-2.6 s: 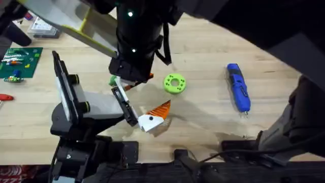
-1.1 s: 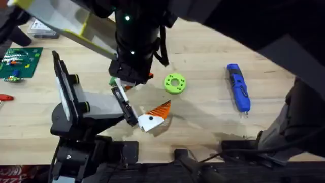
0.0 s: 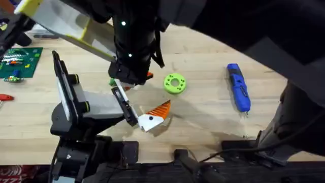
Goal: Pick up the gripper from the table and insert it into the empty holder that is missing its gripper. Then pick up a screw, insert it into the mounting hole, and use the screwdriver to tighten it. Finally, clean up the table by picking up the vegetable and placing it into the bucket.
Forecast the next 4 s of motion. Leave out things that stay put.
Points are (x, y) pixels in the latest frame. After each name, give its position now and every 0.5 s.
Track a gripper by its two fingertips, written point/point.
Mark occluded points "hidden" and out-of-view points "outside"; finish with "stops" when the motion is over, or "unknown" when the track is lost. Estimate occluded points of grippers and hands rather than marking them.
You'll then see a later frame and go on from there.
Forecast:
right gripper: (129, 78)/(129, 76) (128, 79)/(129, 76) (127, 79)/(128, 76) (127, 79)/(128, 76) (127, 79)/(128, 76) (127, 82)/(130, 72) (127, 86)/(132, 68) (130, 86)/(134, 67) (133, 86)/(138, 67)

